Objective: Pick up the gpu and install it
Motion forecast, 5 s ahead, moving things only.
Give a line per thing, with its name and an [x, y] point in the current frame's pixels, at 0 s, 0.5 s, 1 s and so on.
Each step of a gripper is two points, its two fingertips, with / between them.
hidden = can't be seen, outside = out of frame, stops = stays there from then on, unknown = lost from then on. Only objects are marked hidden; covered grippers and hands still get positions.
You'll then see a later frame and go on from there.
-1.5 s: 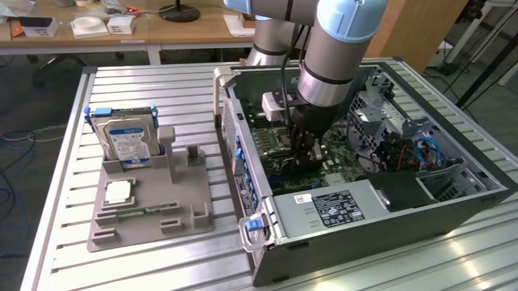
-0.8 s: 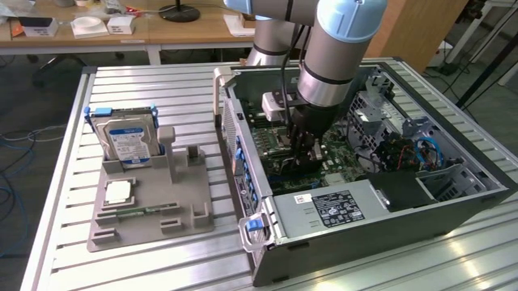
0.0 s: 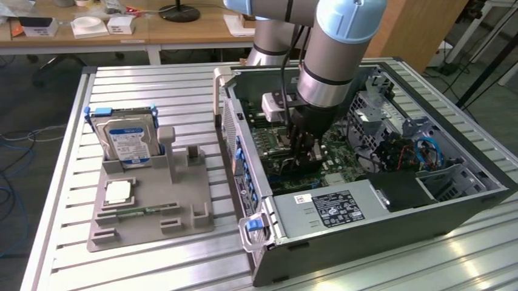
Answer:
gripper: [292, 162]/[294, 168] [292, 162]/[294, 168] [291, 160]/[295, 170] [290, 156]/[297, 172] [292, 151]/[299, 167] [293, 145]/[301, 161] [294, 145]/[301, 161] [295, 148]/[299, 158] [296, 152]/[297, 155] stops

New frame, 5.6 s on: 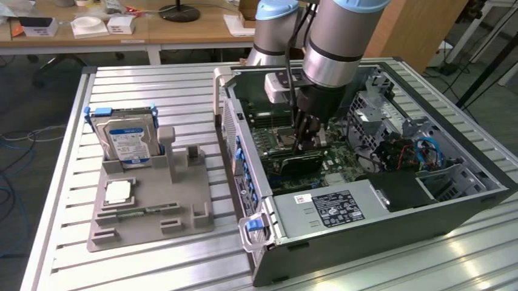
gripper: [297, 153]/[297, 153] [295, 153]/[295, 153] [293, 151]/[293, 151] [289, 150]/[289, 150] [283, 150]/[283, 150] [276, 150]/[276, 151] [269, 151]/[269, 151] [263, 151]/[263, 151] [259, 151]/[259, 152] stops

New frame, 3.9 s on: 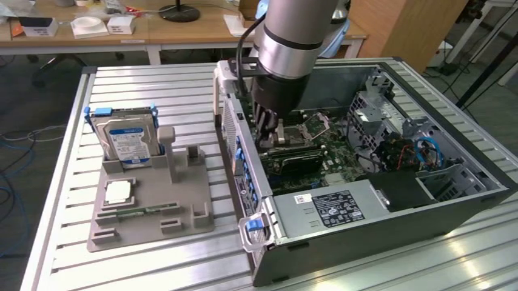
gripper: [259, 151]/[259, 151] [256, 152]/[257, 152] [256, 152]/[256, 152] [256, 153]/[256, 153] [256, 153]/[256, 153] [256, 151]/[256, 151] [258, 150]/[258, 150] [261, 150]/[261, 150] [266, 149]/[266, 149] [272, 148]/[272, 148] [279, 147]/[279, 147]

